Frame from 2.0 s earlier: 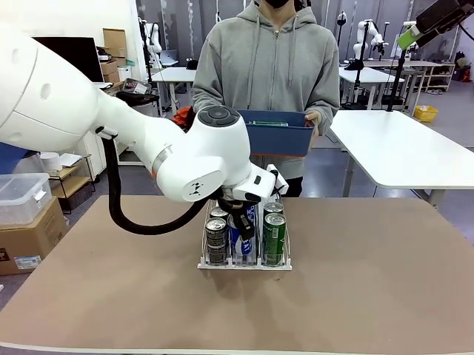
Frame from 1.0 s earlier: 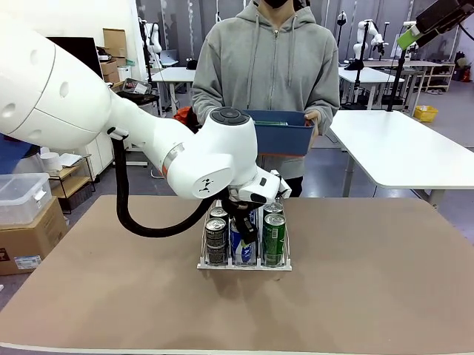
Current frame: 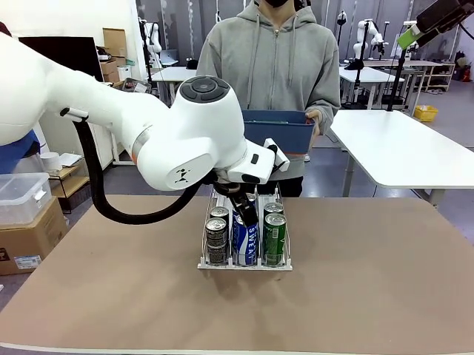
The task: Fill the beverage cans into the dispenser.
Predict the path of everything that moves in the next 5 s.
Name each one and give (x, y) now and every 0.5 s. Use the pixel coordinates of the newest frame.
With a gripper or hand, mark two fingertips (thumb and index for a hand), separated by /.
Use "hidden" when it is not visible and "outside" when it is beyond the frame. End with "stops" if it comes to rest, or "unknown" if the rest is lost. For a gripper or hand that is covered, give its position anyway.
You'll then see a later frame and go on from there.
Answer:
green Chilsung can: hidden hidden hidden hidden hidden hidden hidden hidden (282, 75) (297, 75) (323, 75)
blue plastic bin: (269, 132) (270, 130) (268, 131) (267, 131) (267, 131) (266, 129) (267, 129) (267, 128) (267, 126) (261, 126) (249, 127)
hand on the left: outside outside outside outside (231, 115)/(224, 147) (230, 118)/(224, 147) (231, 117)/(225, 146) (232, 116)/(225, 145) (232, 114)/(225, 144) (225, 113)/(218, 143) (214, 115)/(206, 144)
hand on the right: (306, 115)/(311, 142) (308, 114)/(312, 141) (306, 114)/(311, 141) (305, 114)/(310, 141) (305, 114)/(310, 141) (299, 100)/(303, 113) (286, 110)/(282, 115) (277, 114)/(277, 120) (284, 91)/(280, 100) (302, 77)/(294, 87) (323, 76)/(319, 89)
robot's left gripper: (248, 224)/(233, 197) (248, 226)/(232, 198) (248, 226)/(232, 198) (247, 213)/(232, 189) (186, 132)/(176, 115) (160, 57)/(153, 43) (154, 42)/(145, 34) stops

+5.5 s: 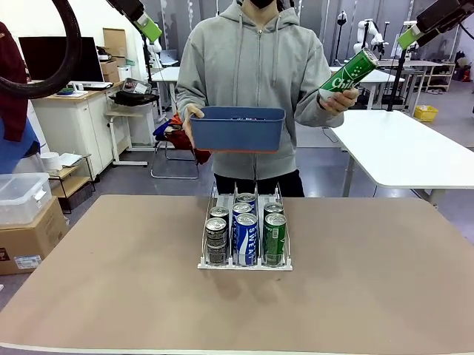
green Chilsung can: (348, 75) (347, 79) (347, 83) (346, 87) (345, 89) (344, 89) stops
black patterned can: (247, 124) hidden hidden hidden (258, 126) stops
blue plastic bin: (238, 129) (241, 129) (245, 129) stops
hand on the left: (203, 116)/(194, 145) (207, 116)/(198, 145) (211, 116)/(202, 145) (215, 116)/(207, 146) stops
hand on the right: (343, 76)/(344, 92) (342, 80)/(342, 97) (342, 85)/(341, 102) (341, 89)/(340, 106) (340, 90)/(339, 108) (340, 91)/(338, 108) stops
robot's right gripper: (416, 44)/(399, 45) (416, 44)/(399, 45) (416, 44)/(399, 45) (413, 46)/(396, 47) (398, 53)/(383, 54) (380, 63)/(366, 65) (374, 70)/(360, 72) (363, 79)/(351, 80) (356, 82)/(344, 82) (354, 84)/(343, 84) (348, 89)/(345, 89)

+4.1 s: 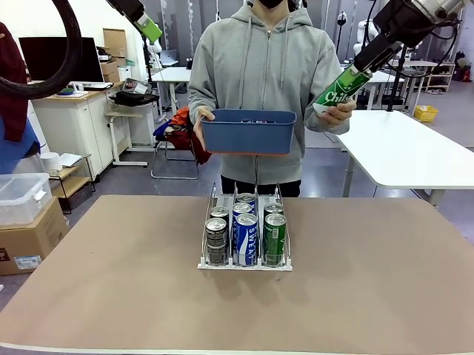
green Chilsung can: (342, 89) (342, 91) (342, 92) (343, 93) (343, 94) (343, 95) (342, 96) (342, 97) (341, 99) (350, 124) (338, 156)
blue plastic bin: (248, 131) (248, 131) (248, 131) (249, 130) (249, 130) (245, 130) (238, 131) (235, 133) (243, 128) (258, 130) (263, 130)
hand on the left: (214, 118)/(205, 147) (215, 118)/(205, 147) (215, 117)/(206, 147) (216, 116)/(206, 146) (216, 116)/(207, 145) (212, 116)/(202, 145) (204, 116)/(193, 145) (200, 118)/(190, 147) (208, 115)/(199, 145) (224, 115)/(214, 144) (228, 115)/(219, 144)
hand on the right: (338, 91)/(336, 106) (338, 93)/(336, 108) (338, 94)/(337, 109) (338, 95)/(337, 110) (338, 96)/(338, 111) (338, 98)/(338, 113) (338, 100)/(338, 114) (353, 106)/(377, 128) (303, 107)/(298, 149) (300, 113)/(304, 145) (301, 114)/(306, 143)
robot's right gripper: (355, 83)/(343, 83) (352, 86)/(342, 86) (349, 89)/(346, 89) (353, 89)/(346, 89) (354, 89)/(346, 90) (354, 89)/(346, 90) (354, 90)/(346, 90) (354, 90)/(346, 91) (352, 92)/(345, 92) (358, 112)/(351, 111) (351, 158)/(343, 165)

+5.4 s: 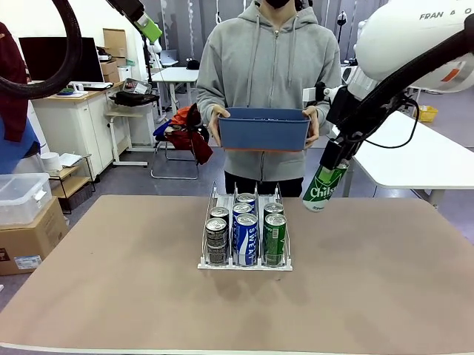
green Chilsung can: (325, 184) (325, 194) (321, 208) (302, 231) (287, 242) (284, 242) (280, 239) (279, 235) (278, 232) (277, 237) (275, 241)
green soda can: (274, 240) (274, 240) (274, 240) (274, 240) (274, 240) (274, 239) (274, 236) (274, 230) stops
green soda can: (273, 226) (273, 226) (273, 226) (273, 226) (273, 226) (273, 226) (273, 225) (272, 220) (271, 216) stops
robot's right gripper: (335, 173)/(323, 180) (338, 172)/(327, 180) (332, 196)/(322, 202) (306, 224)/(303, 226) (299, 226)/(286, 238) (293, 233)/(281, 244) (292, 224)/(279, 233) (288, 215)/(275, 224) (288, 220)/(275, 229) (287, 226)/(274, 235) (289, 228)/(272, 240)

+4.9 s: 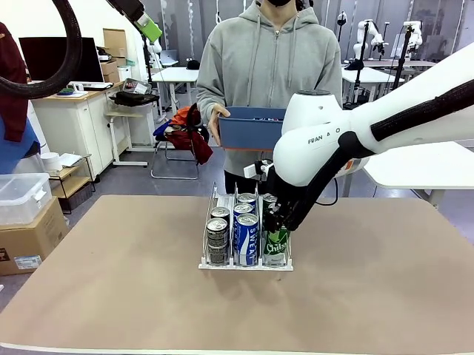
black patterned can: (270, 125) (270, 125) (270, 125) (270, 125) (270, 125) (270, 125) hidden hidden hidden hidden (239, 69)
hand on the left: (230, 115)/(221, 143) (229, 115)/(220, 143) (229, 115)/(221, 143) (230, 115)/(221, 143) (230, 115)/(221, 143) (230, 115)/(221, 143) (225, 107)/(227, 119) (242, 111)/(251, 111) (256, 103)/(264, 105) (256, 79)/(264, 84) (238, 69)/(242, 78)
robot's right gripper: (287, 228)/(273, 239) (292, 218)/(271, 233) (296, 206)/(274, 220) (294, 211)/(273, 225) (314, 171)/(299, 182) (365, 118)/(351, 126) (372, 64)/(358, 70) (375, 42)/(360, 43) stops

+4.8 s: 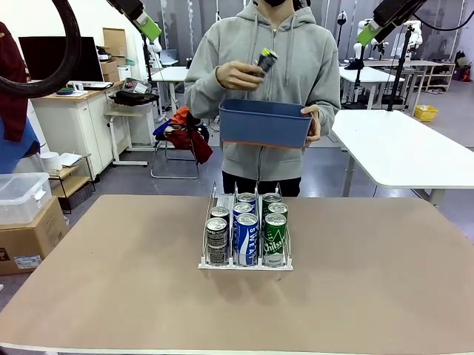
black patterned can: (261, 68) (207, 71) (194, 81) (190, 82) (186, 83) (183, 84) stops
hand on the left: (256, 65)/(264, 72) (211, 75)/(209, 87) (207, 78)/(189, 93) (204, 80)/(185, 95) (202, 81)/(181, 97) (200, 82)/(178, 98) (199, 82)/(177, 98) stops
robot's left gripper: (157, 39)/(147, 31) (157, 39)/(147, 31) (157, 39)/(147, 31) (157, 39)/(147, 31) (157, 39)/(147, 31) (155, 42)/(145, 32) (167, 58)/(154, 44) (174, 64)/(160, 49) (177, 65)/(162, 51) (182, 71)/(164, 59) (183, 85)/(167, 71)

